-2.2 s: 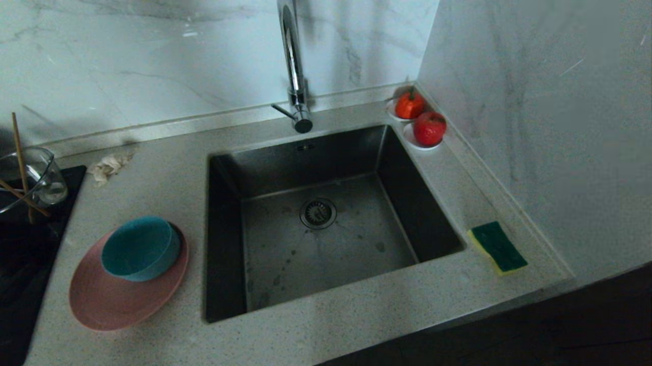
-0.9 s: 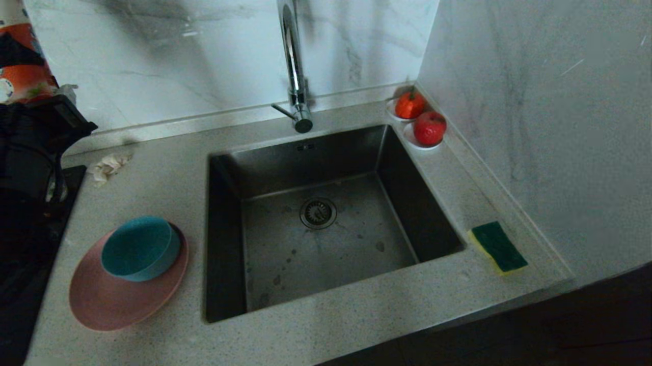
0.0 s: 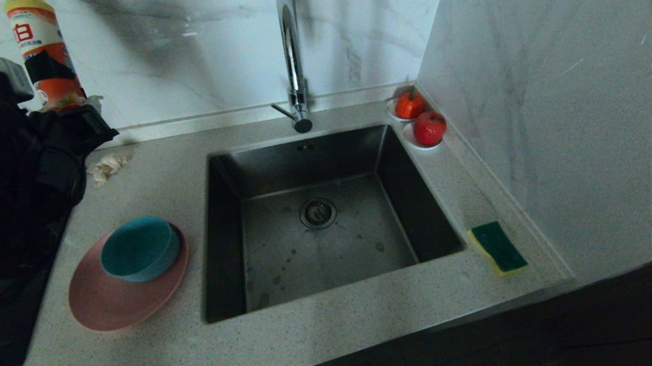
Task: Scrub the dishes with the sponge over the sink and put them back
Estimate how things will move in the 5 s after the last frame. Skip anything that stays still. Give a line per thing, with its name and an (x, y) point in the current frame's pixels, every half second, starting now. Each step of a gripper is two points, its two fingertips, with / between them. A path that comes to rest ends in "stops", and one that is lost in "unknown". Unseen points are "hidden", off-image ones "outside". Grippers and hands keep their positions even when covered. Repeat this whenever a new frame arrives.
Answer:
yellow dish soap bottle: (48, 58) (56, 54) (70, 60) (85, 66) (94, 74) (102, 83) (107, 88) (111, 89) (113, 91) stops
robot's left gripper: (58, 108)/(93, 100) (66, 100)/(99, 93) (79, 102)/(110, 95) (92, 110)/(121, 104) (99, 117)/(127, 111) (108, 121)/(134, 116) (115, 121)/(141, 116) (116, 120)/(141, 115) (116, 120)/(141, 115) (118, 120)/(143, 117) (125, 129)/(150, 125)

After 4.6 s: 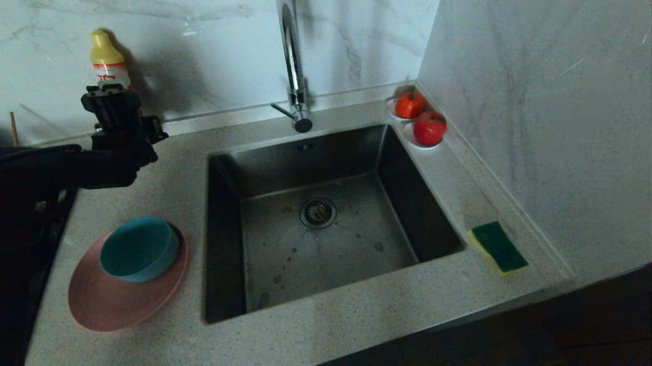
yellow dish soap bottle: (116, 93) (113, 94) (109, 97) (109, 101) (110, 105) (111, 107) (113, 111) (111, 112) stops
robot's left gripper: (120, 123)/(145, 120) (126, 129)/(149, 125) (118, 130)/(140, 122) (123, 136)/(145, 128) (118, 131)/(140, 122) (116, 135)/(138, 126) stops

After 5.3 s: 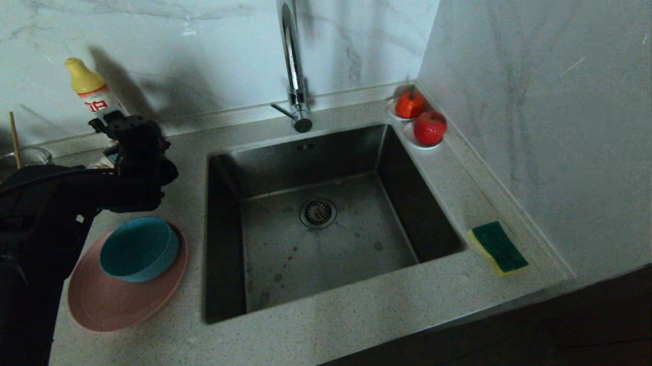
robot's left gripper: (118, 142)/(139, 132) (117, 143)/(139, 133) (115, 143)/(137, 133) (107, 144)/(141, 130) (89, 131)/(132, 113) (40, 93)/(96, 70) outside/(37, 21) (64, 123)/(67, 123) (139, 137)/(140, 137) (218, 120)/(219, 120) (247, 105)/(248, 105)

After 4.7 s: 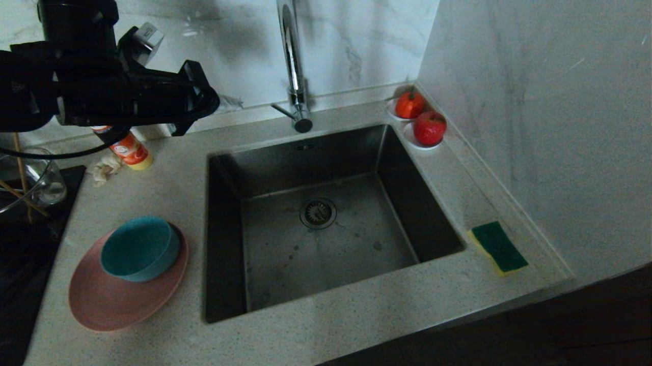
robot's left gripper: (238, 105)/(239, 105) (253, 107)/(253, 106) (255, 101)/(256, 101) (266, 99)/(267, 99) (270, 103)/(271, 103) (271, 101)/(271, 101) (270, 99)/(271, 99) (275, 105)/(275, 104) (276, 106)/(277, 106) (278, 112)/(278, 112) (282, 120)/(282, 120)

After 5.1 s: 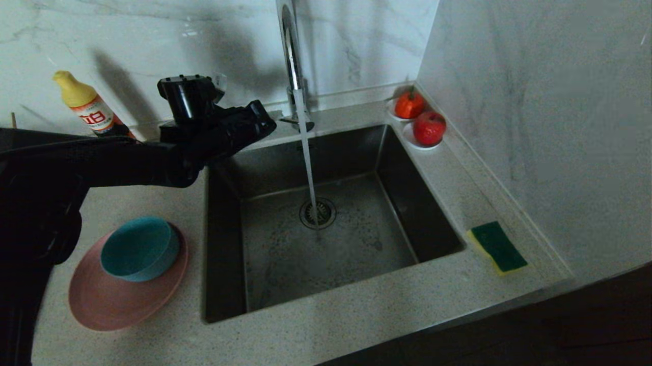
robot's left gripper: (278, 116)/(279, 116) (250, 83)/(250, 83) (136, 79)/(136, 79) outside outside outside outside outside stops

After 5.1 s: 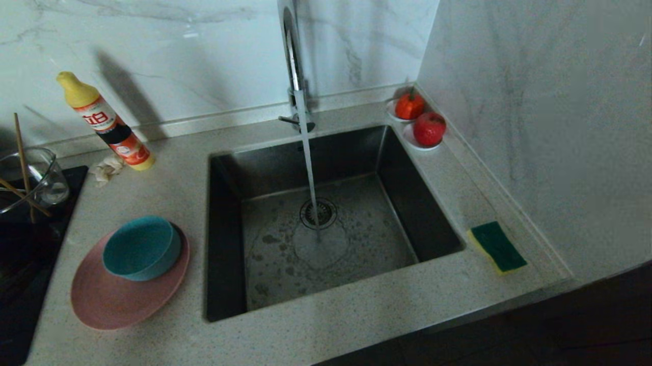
robot's right gripper: outside outside (638, 254)/(639, 254) (543, 265)/(544, 265) (518, 283)/(534, 277) (501, 291)/(536, 277) (481, 279)/(521, 263) (485, 274)/(526, 252) (480, 264)/(519, 238) (482, 265)/(517, 235) (486, 264)/(520, 234)

